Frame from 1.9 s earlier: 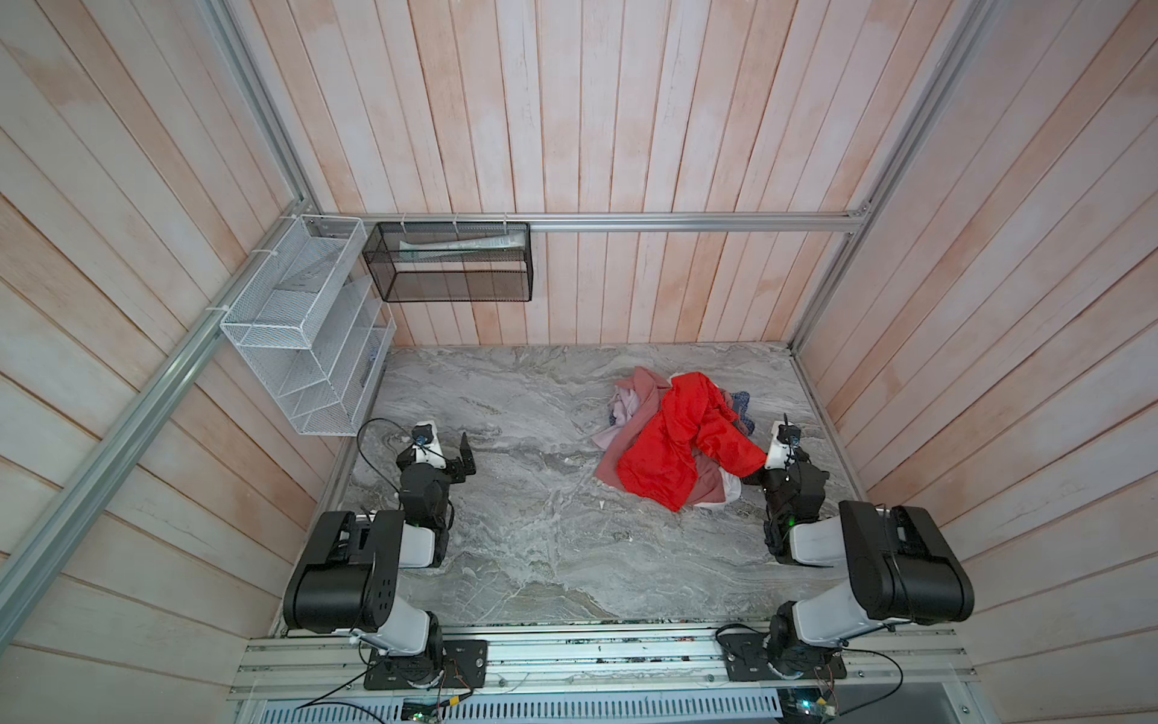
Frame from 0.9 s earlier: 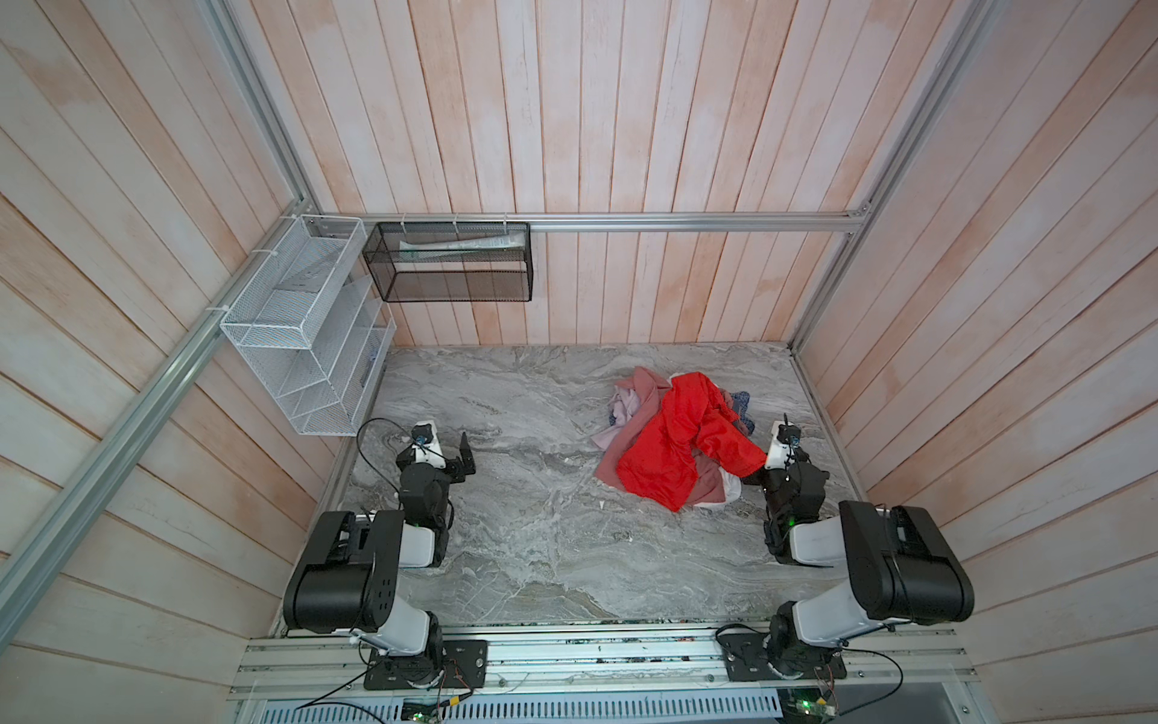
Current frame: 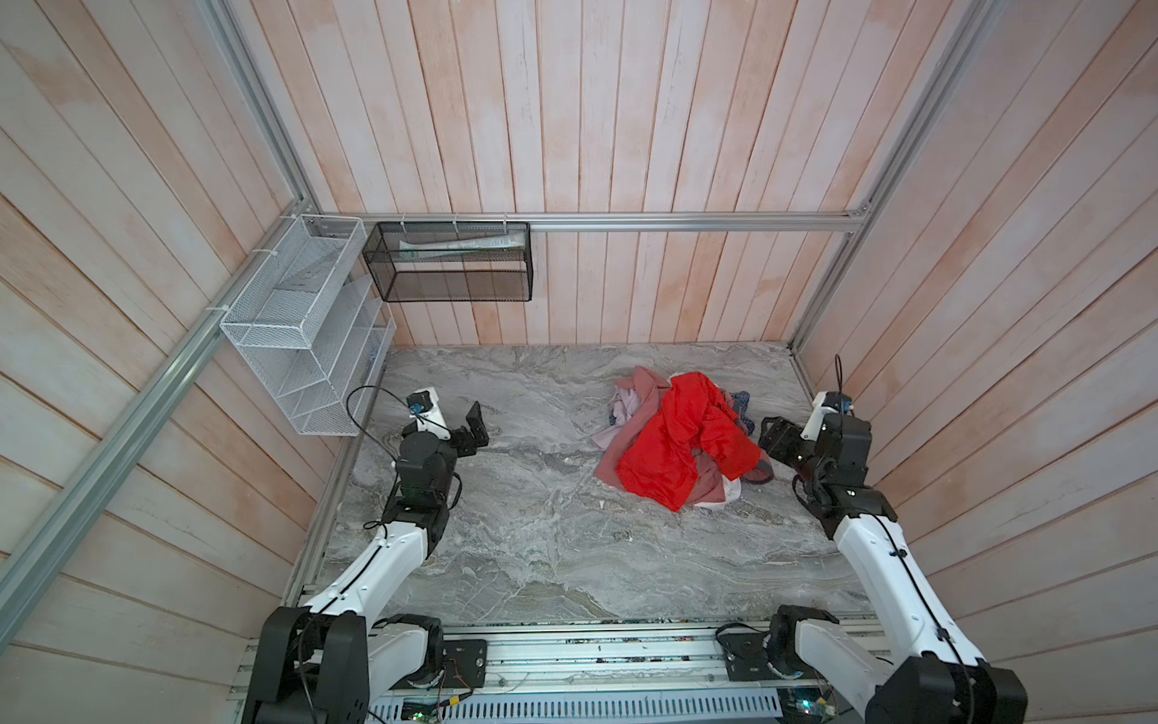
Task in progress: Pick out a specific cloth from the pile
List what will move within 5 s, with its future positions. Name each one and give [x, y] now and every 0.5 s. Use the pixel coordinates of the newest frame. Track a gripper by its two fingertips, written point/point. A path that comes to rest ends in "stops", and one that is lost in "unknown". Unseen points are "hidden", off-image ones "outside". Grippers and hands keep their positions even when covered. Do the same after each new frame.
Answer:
white cloth: [724, 483] [724, 483] [724, 483] [724, 483] [724, 483] [724, 483] [732, 471] [763, 406] [750, 334] [725, 338] [699, 367]
dusty pink cloth: [659, 440] [659, 440] [659, 440] [659, 440] [659, 440] [659, 440] [662, 440] [673, 439] stops
robot's left gripper: [432, 412]/[477, 404] [453, 419]/[496, 414] [447, 426]/[491, 420] [446, 427]/[490, 420] [444, 436]/[488, 430] [444, 438]/[488, 431] [440, 440]/[485, 432] stops
robot's right gripper: [766, 421]/[795, 436] [727, 498]/[748, 514] [726, 483]/[736, 491] [738, 467]/[738, 468] [733, 486]/[747, 497] [726, 482]/[738, 492] [735, 474]/[736, 474] [780, 363]/[781, 363] [800, 264]/[801, 264] [741, 243]/[742, 243] [701, 327]/[702, 327]

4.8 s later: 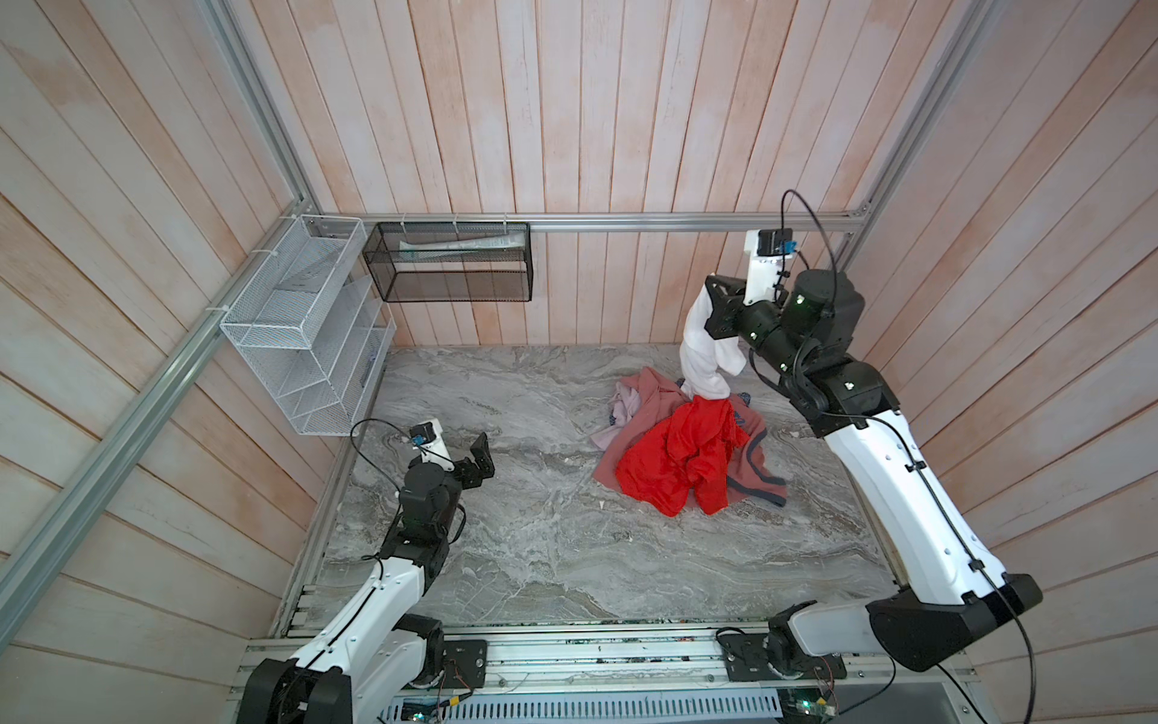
white cloth: [707, 346] [686, 398] [673, 395] [674, 395] [673, 395] [670, 395] [667, 392] [666, 375] [676, 338] [675, 290] [615, 301]
robot's right gripper: [709, 278]/[710, 278] [712, 356]/[713, 356] [693, 371]/[713, 369] [697, 361]/[726, 353] [685, 400]/[705, 376] [663, 419]/[678, 386] [661, 409]/[671, 384] [661, 384]/[662, 381] [674, 333]/[677, 331] [687, 264]/[691, 262] [623, 186]/[627, 184]

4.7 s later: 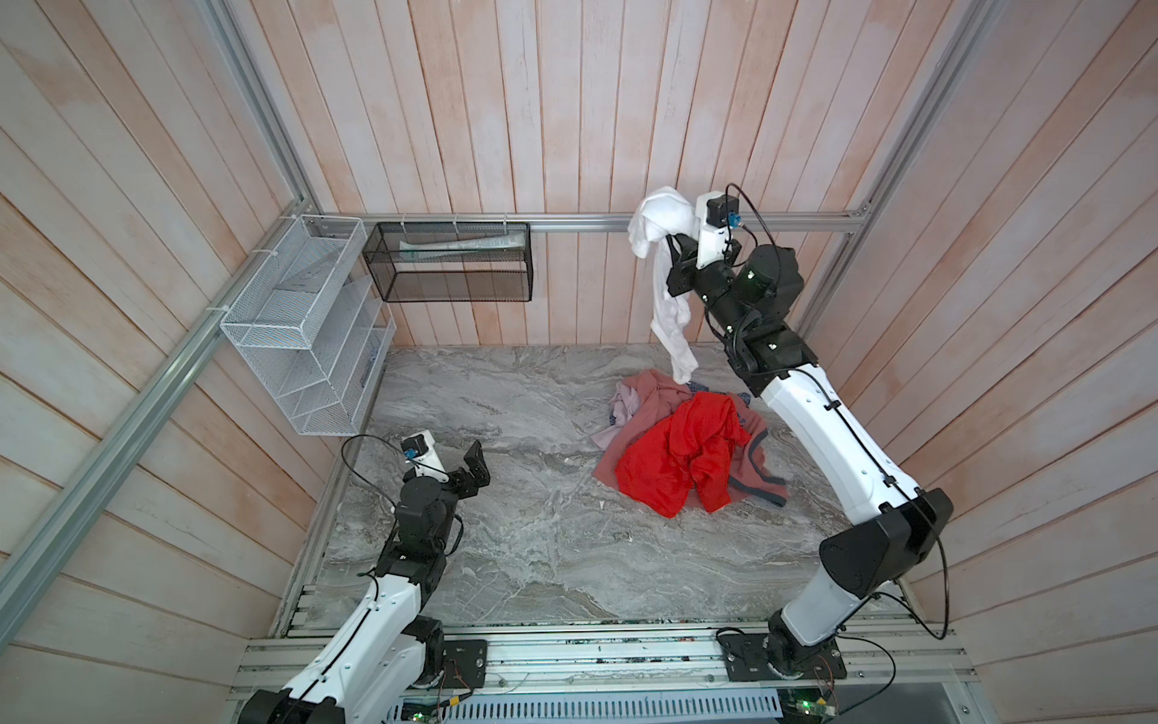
white cloth: [666, 270] [582, 322] [503, 365] [465, 348] [491, 398] [512, 434] [512, 445] [507, 447] [496, 438] [484, 429] [492, 425]
robot's left gripper: [435, 455]/[478, 443] [430, 459]/[473, 446] [414, 467]/[457, 448] [414, 471]/[456, 452] [412, 473]/[454, 453] stops
robot's right gripper: [667, 228]/[671, 226] [591, 187]/[595, 185] [485, 333]/[488, 331] [467, 308]/[470, 306] [498, 396]/[501, 395] [516, 429]/[518, 427] [493, 442]/[495, 440] [518, 473]/[535, 455] [483, 446]/[490, 439] [463, 442]/[476, 425] [467, 423]/[492, 392]

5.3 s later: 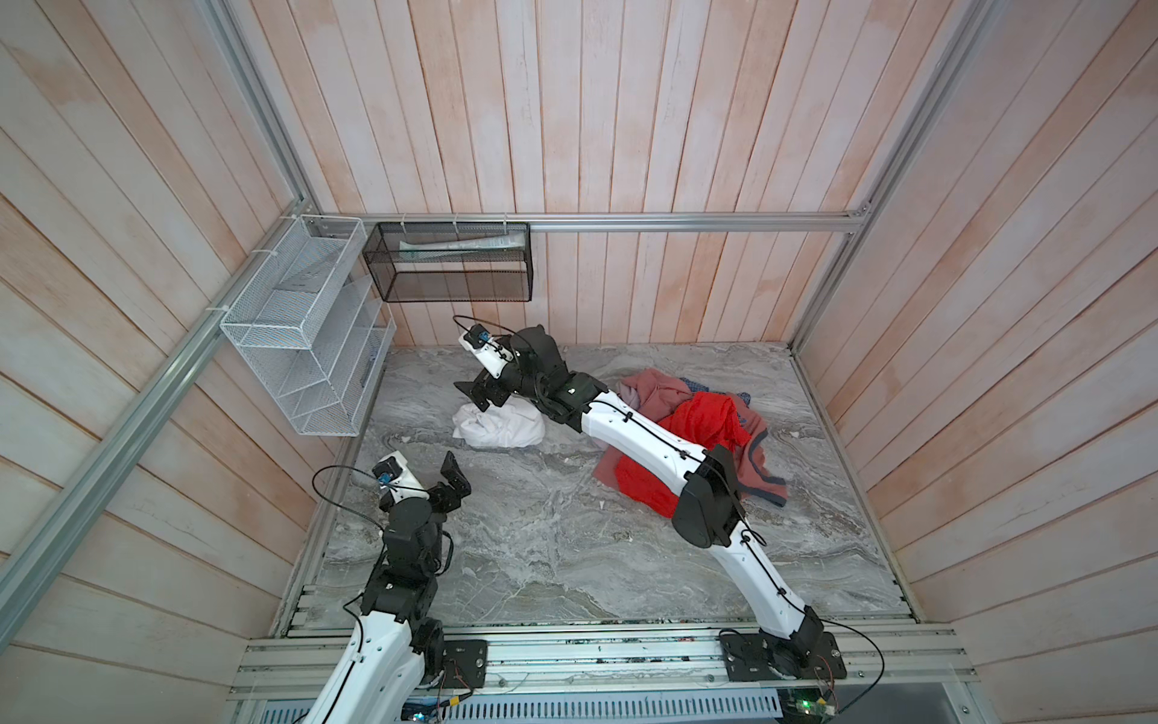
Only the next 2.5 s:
robot's left gripper: [407, 475]/[451, 454] [406, 458]/[452, 439] [407, 445]/[456, 430] [405, 438]/[454, 424] [408, 447]/[455, 436] [416, 442]/[461, 436]
robot's right gripper: [455, 385]/[482, 349] [557, 367]/[591, 335] [763, 407]/[811, 410] [744, 442]/[783, 446] [736, 431]/[776, 432] [736, 432]/[776, 433]

